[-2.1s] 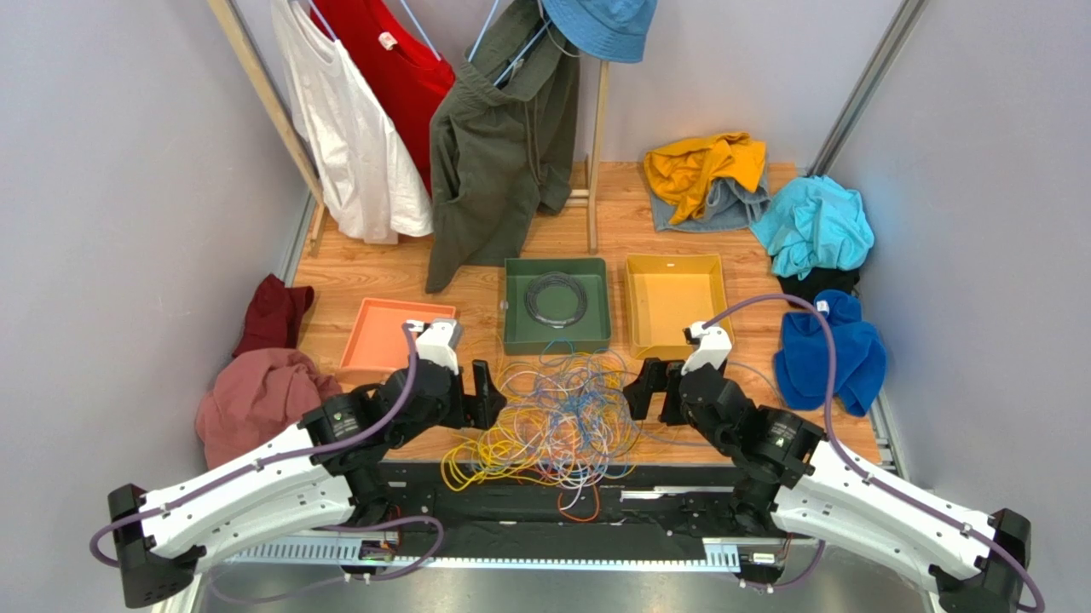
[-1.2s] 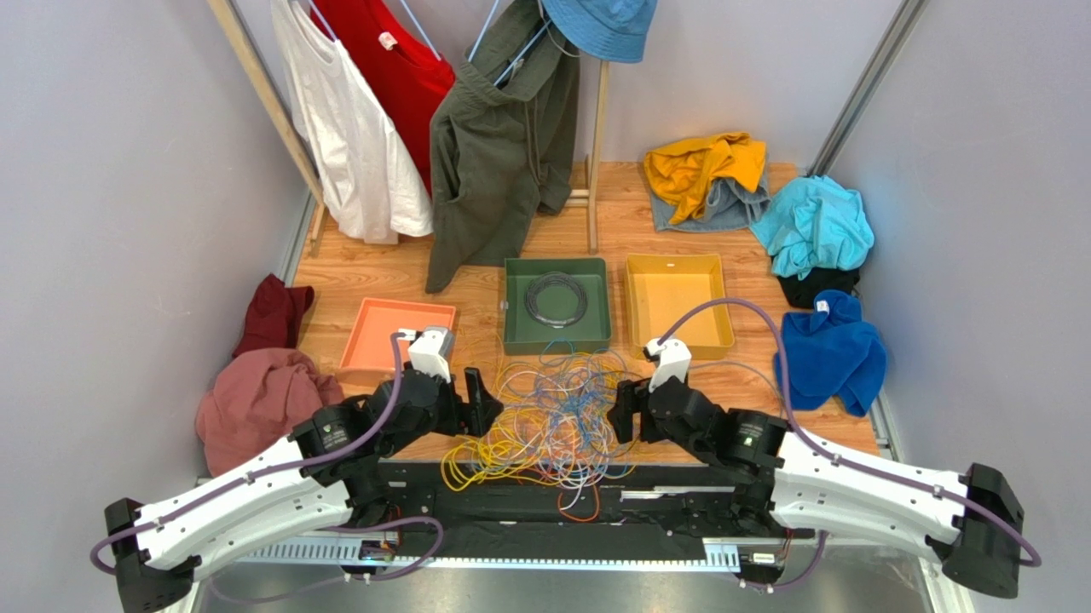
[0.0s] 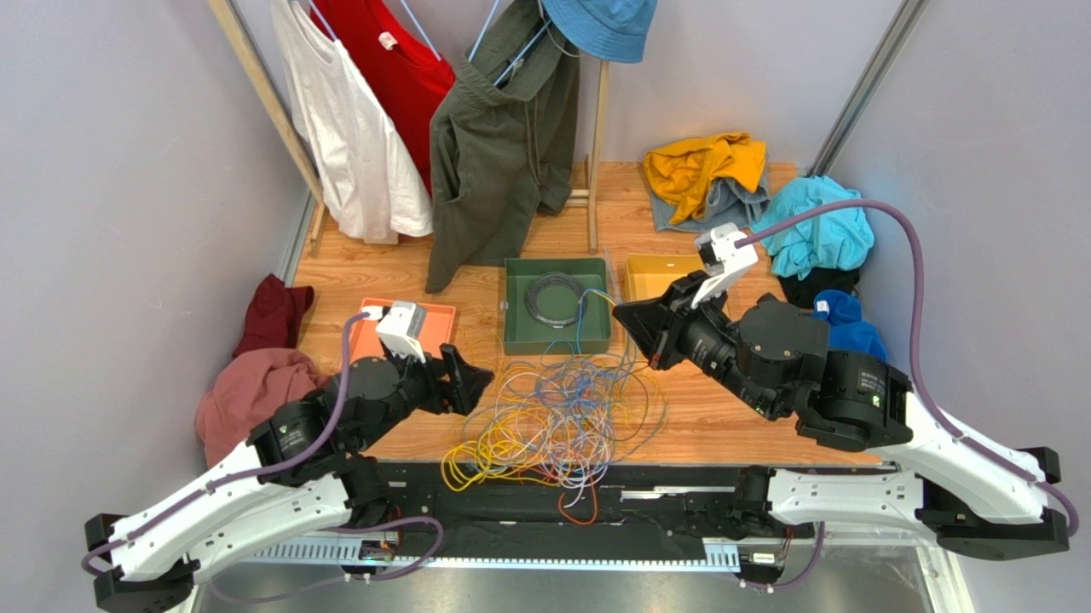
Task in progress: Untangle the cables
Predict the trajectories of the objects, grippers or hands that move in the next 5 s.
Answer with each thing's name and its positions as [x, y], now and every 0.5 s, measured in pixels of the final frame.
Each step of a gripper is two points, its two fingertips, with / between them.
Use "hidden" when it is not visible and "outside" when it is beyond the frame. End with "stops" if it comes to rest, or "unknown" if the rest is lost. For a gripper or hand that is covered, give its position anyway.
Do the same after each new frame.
thin blue cable: [578, 371] [576, 373] [571, 373] [559, 358] [539, 336] [537, 334] [552, 341] [600, 301] [651, 241] [671, 274] [662, 285]
robot's left gripper: [453, 364]/[492, 372] [509, 342]/[534, 368] [560, 356]/[564, 361] [496, 317]/[496, 317] [481, 279]/[481, 279] [490, 279]/[490, 279] [478, 287]/[478, 287] [461, 348]/[501, 361] [484, 388]/[515, 395] [486, 416]/[513, 421] [482, 419]/[509, 424]
robot's right gripper: [618, 308]/[618, 308] [588, 335]/[588, 335] [579, 347]/[579, 347] [607, 367]/[626, 358] [623, 381]/[654, 368] [568, 380]/[593, 366] [584, 360]/[584, 360] [643, 279]/[643, 279] [673, 190]/[673, 190] [693, 241]/[693, 241] [687, 262]/[687, 262]

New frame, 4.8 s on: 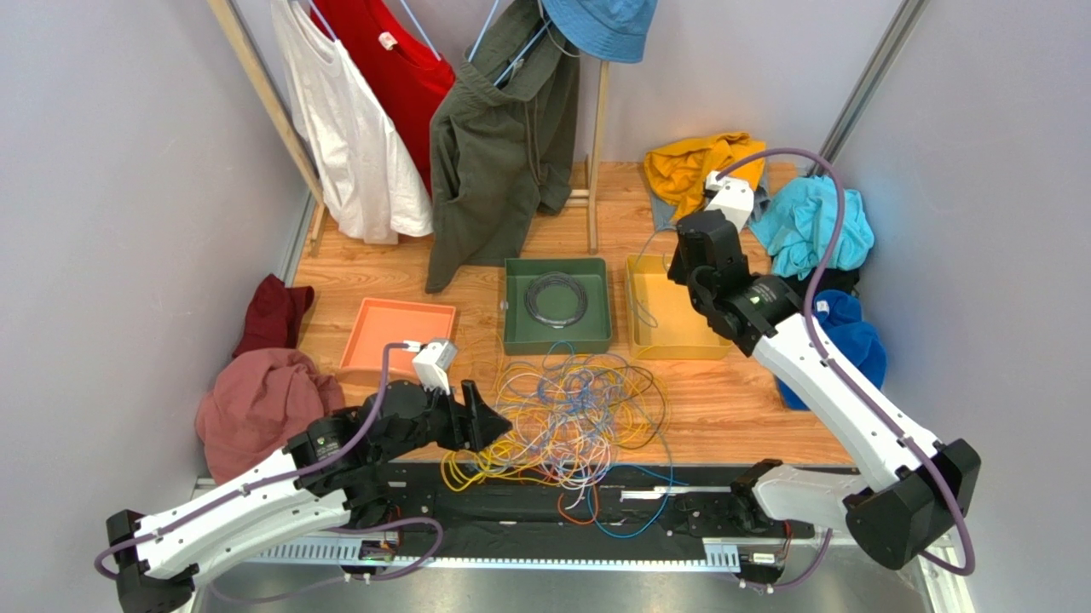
thin blue cable: [656, 284] [675, 286] [676, 303] stops
thin blue cable: [573, 392] [573, 392] [573, 392] [573, 392] [573, 392] [570, 392] [524, 354] [507, 309] [509, 279] [503, 277] [496, 293]
robot's left gripper: [483, 418]/[510, 423] [481, 420]/[508, 425] [481, 421]/[510, 425] [510, 386]/[542, 390] [532, 372]/[555, 370] [537, 364]/[537, 364] [462, 314]/[462, 314] [473, 260]/[473, 260] [488, 233]/[488, 233] [473, 241]/[473, 241] [457, 265]/[457, 265]
robot's right gripper: [687, 251]/[687, 251] [683, 265]/[694, 268] [629, 301]/[662, 306] [595, 362]/[621, 359] [613, 375]/[635, 374] [624, 388]/[641, 387] [614, 392]/[633, 389] [579, 394]/[601, 382] [526, 374]/[555, 354] [512, 360]/[542, 342] [533, 334]/[533, 334]

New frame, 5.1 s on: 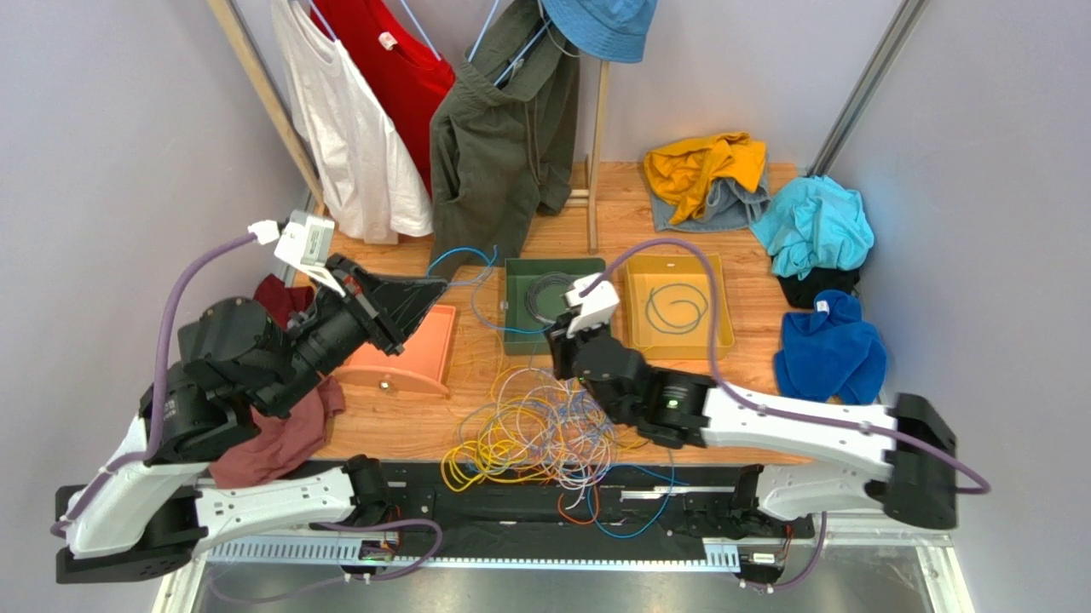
thin blue cable: [494, 298] [563, 311] [606, 320] [656, 294] [668, 279] [664, 294] [663, 301] stops
robot's left gripper: [449, 280]/[449, 280] [448, 363]/[485, 365] [459, 398]/[500, 397] [479, 381]/[509, 388] [482, 417]/[513, 417] [483, 425]/[513, 425] [481, 428]/[511, 428] [482, 428]/[511, 428] [481, 433]/[511, 431] [480, 433]/[510, 431] [458, 383]/[486, 385]
robot's right gripper: [547, 328]/[547, 328] [649, 264]/[649, 264] [658, 264]/[658, 264] [682, 255]/[682, 255] [701, 227]/[701, 227] [691, 247]/[691, 247] [666, 268]/[697, 275] [607, 382]/[633, 377] [598, 422]/[614, 417] [595, 398]/[595, 398] [592, 319]/[592, 319]

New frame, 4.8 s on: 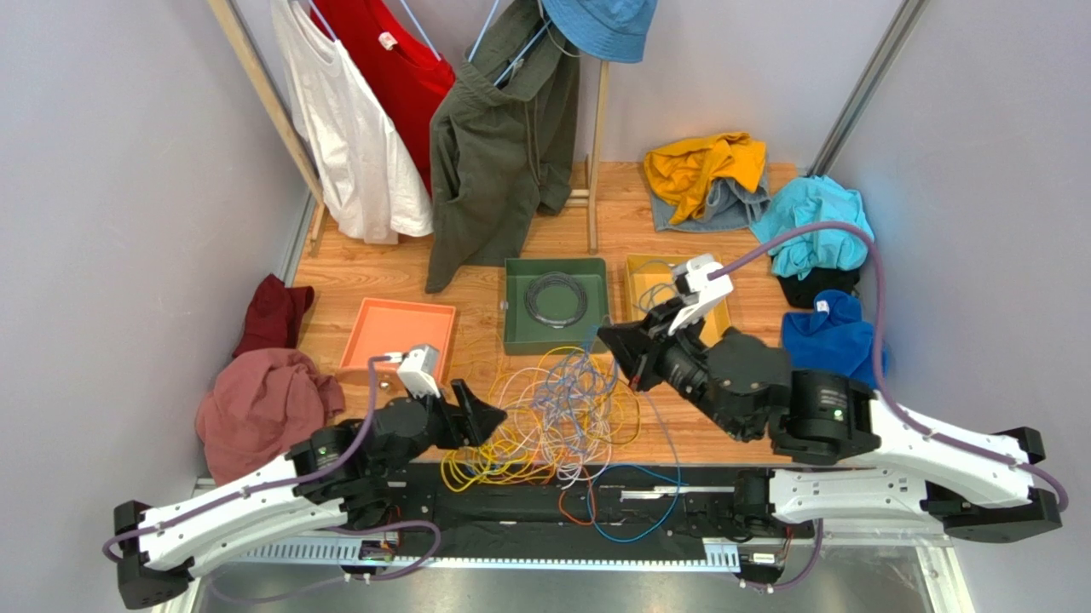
long blue cable: [576, 388] [561, 403] [551, 415] [555, 418] [556, 418] [556, 420] [544, 407] [526, 370] [514, 335] [512, 324] [516, 333]
robot's left gripper: [474, 412]/[504, 412] [449, 359]/[473, 370] [505, 355]/[529, 376] [507, 352]/[525, 381] [511, 375]/[525, 413] [525, 360]/[541, 400] [534, 361]/[534, 361] [486, 290]/[486, 290] [484, 238]/[484, 238] [514, 246]/[514, 246] [498, 258]/[498, 258]
robot's right gripper: [600, 331]/[600, 331] [545, 342]/[545, 342] [530, 380]/[530, 380] [539, 383]/[539, 383] [544, 375]/[544, 375] [533, 380]/[533, 380] [541, 392]/[543, 389] [599, 387]/[623, 372] [575, 385]/[599, 366] [523, 372]/[550, 350] [543, 333]/[543, 333]

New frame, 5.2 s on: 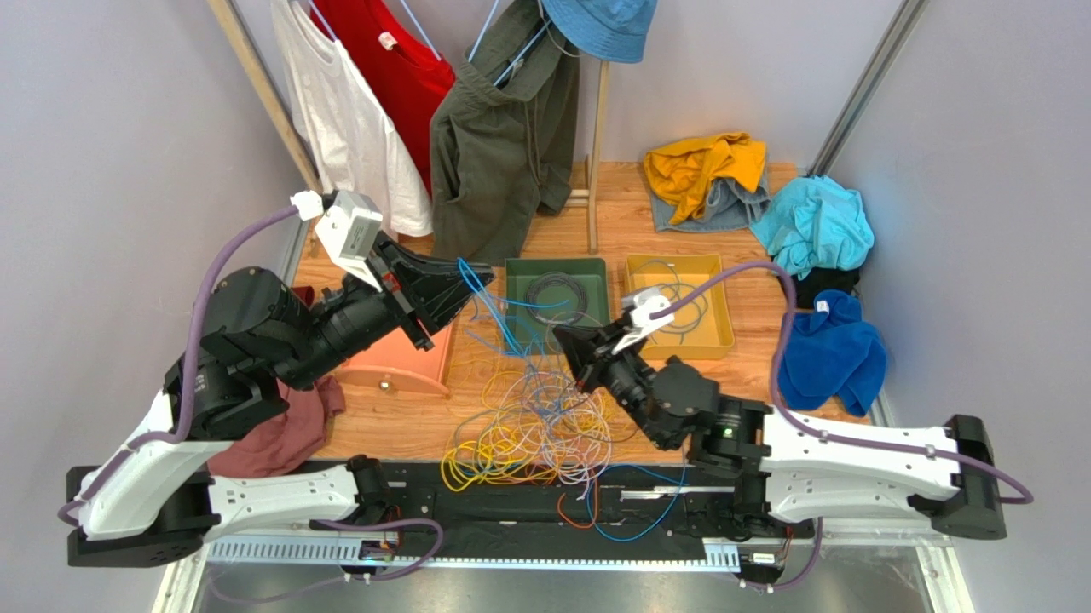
long blue cable: [520, 341] [557, 349] [650, 314] [693, 266] [684, 269] [684, 270] [671, 284] [669, 302] [655, 347] [557, 317] [578, 286]
robot's left gripper: [493, 270]/[493, 270] [469, 338]/[490, 351] [460, 386]/[498, 395] [485, 403]/[517, 411] [545, 375]/[571, 398] [586, 385]/[610, 415] [647, 402]/[669, 443] [672, 383]/[672, 383] [567, 312]/[567, 312] [540, 236]/[540, 236] [563, 219]/[563, 219]
robot's right gripper: [558, 328]/[558, 328] [656, 278]/[656, 278] [727, 200]/[727, 200] [789, 112]/[789, 112] [733, 140]/[733, 140] [742, 147]/[742, 147] [712, 168]/[712, 168] [715, 190]/[715, 190] [762, 248]/[763, 247] [633, 336]/[649, 325] [589, 367]/[612, 347]

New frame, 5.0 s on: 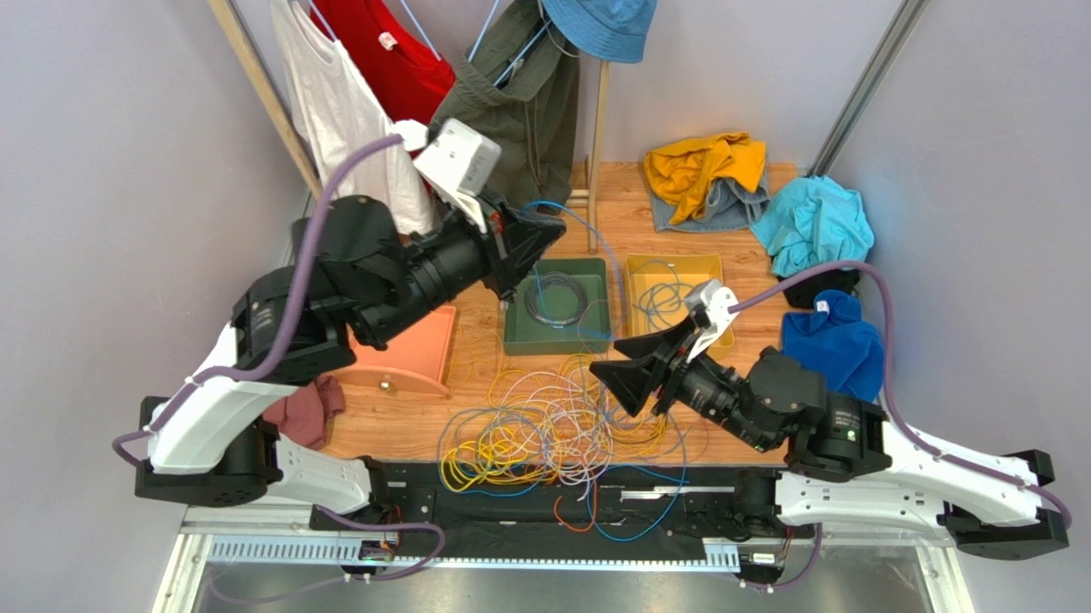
long blue cable: [578, 286] [578, 275] [569, 265] [568, 265] [571, 272] [594, 264] [658, 245] [662, 264] [666, 283] [671, 299] [675, 308]
robot's left gripper: [565, 224]/[565, 224] [573, 201]/[573, 201] [559, 187]/[559, 187] [552, 185]/[552, 185] [561, 189]/[561, 189] [554, 204]/[554, 204] [624, 195]/[624, 195] [654, 200]/[654, 200] [671, 227]/[671, 227] [668, 258]/[668, 258] [699, 275]/[699, 275]
robot's right gripper: [591, 365]/[613, 345] [595, 368]/[618, 350] [594, 379]/[616, 367] [607, 375]/[631, 360] [600, 392]/[629, 376] [634, 347]/[634, 347] [710, 193]/[710, 193] [711, 199]/[711, 199] [697, 229]/[697, 229] [705, 258]/[705, 258] [719, 259]/[719, 259]

